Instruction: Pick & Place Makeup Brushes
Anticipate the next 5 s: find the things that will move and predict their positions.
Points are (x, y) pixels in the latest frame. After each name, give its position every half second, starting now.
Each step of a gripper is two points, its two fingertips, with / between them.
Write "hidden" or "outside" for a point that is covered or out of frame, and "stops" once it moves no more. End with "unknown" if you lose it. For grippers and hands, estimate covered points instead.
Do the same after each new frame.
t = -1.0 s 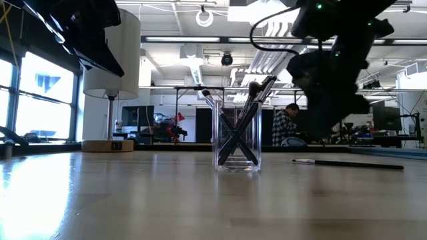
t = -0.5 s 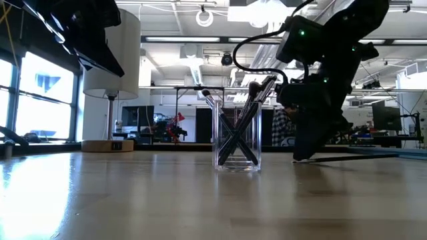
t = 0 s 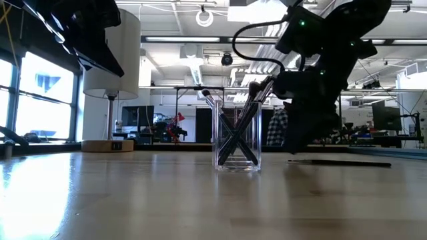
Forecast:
thin black makeup brush: (340, 163) (340, 162) (346, 158) (352, 137) (286, 88) (234, 54) (237, 83) (241, 113) (242, 125) stops
robot's left gripper: (122, 73)/(122, 73) (122, 73)/(122, 73) (122, 73)/(122, 73) (121, 72)/(121, 72) (121, 72)/(121, 72) (124, 68)/(124, 68) (124, 68)/(124, 68) (126, 69)/(126, 69) (113, 63)/(113, 63) (106, 57)/(106, 57) (106, 65)/(106, 65)
robot's right gripper: (287, 150)/(292, 152) (293, 163)/(295, 163) (300, 165)/(300, 165) (306, 120)/(306, 120) (269, 25)/(269, 25) (222, 35)/(222, 35) (224, 76)/(225, 79) (247, 32)/(248, 38) (264, 36)/(264, 36) (265, 38)/(265, 38) (285, 60)/(285, 60)

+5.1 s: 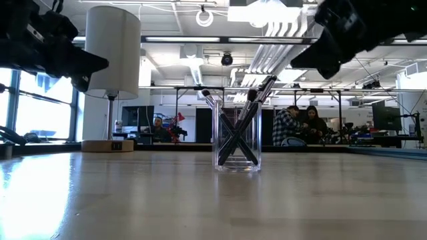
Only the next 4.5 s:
robot's right gripper: (290, 63)/(290, 63) (332, 56)/(332, 56) (349, 49)/(349, 49) (358, 58)/(358, 58) (354, 60)/(353, 61) stops

